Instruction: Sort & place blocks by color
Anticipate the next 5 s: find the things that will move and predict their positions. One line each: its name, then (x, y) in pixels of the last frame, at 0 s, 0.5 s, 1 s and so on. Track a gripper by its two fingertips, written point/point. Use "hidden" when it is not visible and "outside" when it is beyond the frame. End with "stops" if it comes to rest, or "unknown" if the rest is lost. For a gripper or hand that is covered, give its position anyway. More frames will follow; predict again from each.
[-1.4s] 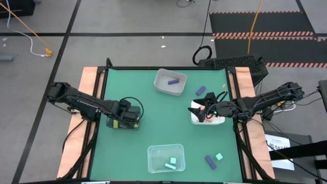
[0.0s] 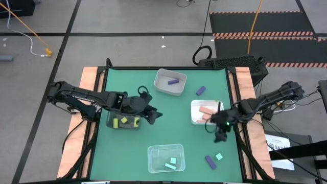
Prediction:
mint green cube: (219, 156) (219, 156) (219, 156) (220, 157) (213, 153) (195, 132) (185, 105) (186, 100) (184, 107) (181, 126) (176, 146)
robot's left gripper: (157, 110)/(162, 114) (162, 108)/(166, 113) (162, 110)/(166, 116) (162, 110)/(165, 117) (162, 110)/(165, 116) (163, 109)/(166, 116) (163, 106)/(167, 113) (163, 103)/(167, 110) (163, 103)/(167, 110) (162, 103)/(166, 110) (158, 115)/(162, 121)
robot's right gripper: (214, 142)/(217, 135) (216, 152)/(222, 145) (214, 158)/(223, 153) (217, 160)/(222, 156) (213, 163)/(215, 161) (191, 134)/(192, 131) (183, 105)/(183, 101) (186, 101)/(186, 96) (182, 110)/(182, 106) (177, 126)/(177, 124) (174, 149)/(174, 147)

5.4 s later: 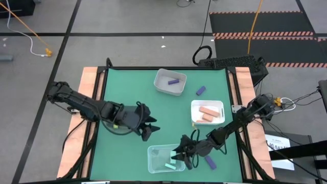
mint green cube: (173, 154) (172, 157) (168, 152) stops
robot's right gripper: (171, 157)/(171, 154) (172, 160)/(171, 153) (189, 169)/(187, 161) (203, 164)/(209, 161) (206, 166)/(211, 163) (206, 167)/(211, 164) (208, 165)/(212, 162) (206, 163)/(211, 160) (207, 163)/(211, 159) (204, 164)/(205, 162) (194, 158)/(196, 157)

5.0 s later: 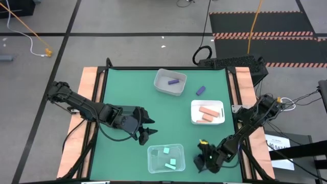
purple rectangular block: hidden (183, 120) (181, 109) (178, 96) (175, 87) (173, 77) (172, 68) (171, 62) (166, 68) (167, 74) (166, 76)
robot's left gripper: (155, 122)/(158, 131) (158, 117)/(162, 125) (172, 113)/(175, 123) (172, 93)/(178, 101) (173, 83)/(178, 91) (177, 84)/(178, 86) (176, 69)/(177, 71) (173, 61)/(174, 63) (168, 70)/(169, 71) (167, 76)/(168, 77) (165, 79)/(167, 80)
robot's right gripper: (194, 158)/(196, 157) (186, 129)/(187, 128) (178, 104)/(180, 102) (177, 97)/(178, 95) (175, 88)/(177, 85) (175, 83)/(178, 80) (186, 79)/(191, 73) (187, 81)/(193, 77) (193, 72)/(199, 69) (203, 70)/(209, 69) (203, 77)/(209, 74)

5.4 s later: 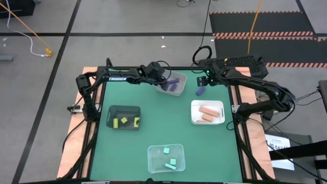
purple cylinder: (201, 90) (201, 90) (201, 90) (200, 90) (199, 87) (196, 80) (188, 68) (182, 61) stops
robot's left gripper: (165, 81)/(169, 83) (166, 83)/(170, 85) (166, 83)/(170, 85) (166, 83)/(170, 85) (166, 83)/(170, 85) (166, 82)/(170, 84) (178, 76)/(180, 80) (183, 67)/(185, 75) (180, 63)/(184, 70) (183, 64)/(185, 68) (183, 65)/(184, 67)
robot's right gripper: (202, 80)/(208, 80) (200, 87)/(201, 81) (200, 93)/(199, 87) (198, 93)/(197, 88) (199, 95)/(199, 92) (196, 85)/(197, 83) (181, 62)/(183, 60) (179, 62)/(181, 59) (180, 62)/(182, 60) (179, 64)/(181, 61) (178, 65)/(181, 62)

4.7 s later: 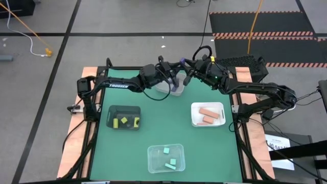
purple cylinder: (183, 61) (184, 64) (177, 56) (170, 61) (169, 72) (168, 79) (160, 83) stops
robot's left gripper: (183, 64)/(184, 66) (184, 66)/(185, 67) (178, 55)/(179, 57) (171, 61)/(172, 62) (168, 75)/(169, 76) (169, 80)/(171, 82) (166, 75)/(170, 79) (151, 64)/(156, 69) (138, 66)/(143, 71) (135, 63)/(141, 68) (131, 70)/(137, 75)
robot's right gripper: (179, 65)/(181, 62) (180, 66)/(185, 60) (193, 62)/(199, 56) (190, 76)/(195, 71) (189, 87)/(193, 83) (190, 89)/(194, 86) (190, 88)/(193, 84) (194, 85)/(198, 81) (199, 78)/(204, 75) (205, 75)/(211, 73) (203, 81)/(208, 78)

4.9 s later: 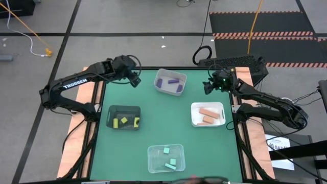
robot's left gripper: (133, 68)/(138, 73) (133, 75)/(138, 79) (132, 78)/(136, 82) (131, 85)/(134, 88) (131, 85)/(134, 89) (131, 85)/(134, 89) (131, 85)/(134, 88) (127, 80)/(131, 84) (121, 76)/(124, 80) (110, 70)/(112, 73) (96, 65)/(99, 67)
robot's right gripper: (203, 81)/(208, 78) (202, 83)/(207, 79) (201, 81)/(206, 78) (202, 81)/(206, 78) (203, 83)/(207, 80) (204, 82)/(209, 79) (205, 81)/(210, 78) (212, 75)/(216, 72) (224, 72)/(227, 69) (233, 69)/(237, 66) (242, 64)/(247, 63)

